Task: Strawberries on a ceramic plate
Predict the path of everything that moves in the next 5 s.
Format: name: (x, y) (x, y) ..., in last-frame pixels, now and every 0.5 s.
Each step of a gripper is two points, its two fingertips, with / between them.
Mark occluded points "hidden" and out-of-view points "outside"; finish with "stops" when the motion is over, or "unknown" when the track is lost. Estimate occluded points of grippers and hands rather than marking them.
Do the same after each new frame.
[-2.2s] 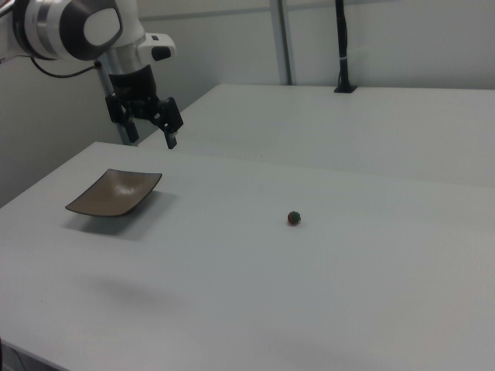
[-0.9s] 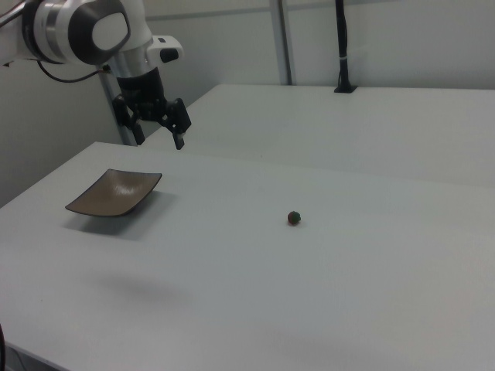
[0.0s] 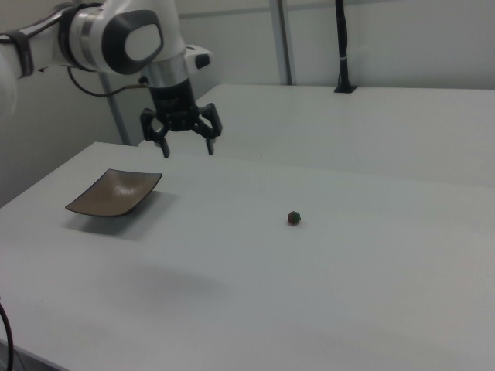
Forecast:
small red strawberry: (294, 218) (294, 218) (294, 218) (294, 218) (294, 218) (294, 218) (295, 218) (285, 212) (271, 202) (225, 197) (168, 191)
gripper: (211, 153)/(170, 156) (242, 147)/(202, 148) (275, 157)/(238, 160) (290, 172)/(255, 175) (304, 192)/(270, 195) (310, 208)/(278, 212) (304, 218)/(290, 221) (303, 218)/(292, 220) (288, 202)/(276, 204) (240, 207)/(226, 207) (168, 196)/(154, 196)

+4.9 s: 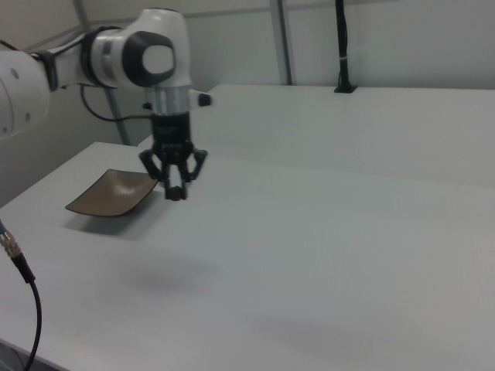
small red strawberry: (176, 194) (148, 184) (120, 174) (120, 186) (121, 193) (120, 195) stops
gripper: (187, 199)/(173, 199) (131, 187)/(119, 186) (123, 178)/(114, 174) (123, 191)/(115, 187) (127, 197)/(118, 193) (128, 198)/(112, 191) (132, 199)/(108, 188) (127, 188)/(103, 178) (129, 160)/(105, 148) (147, 152)/(118, 142) (166, 159)/(135, 151)

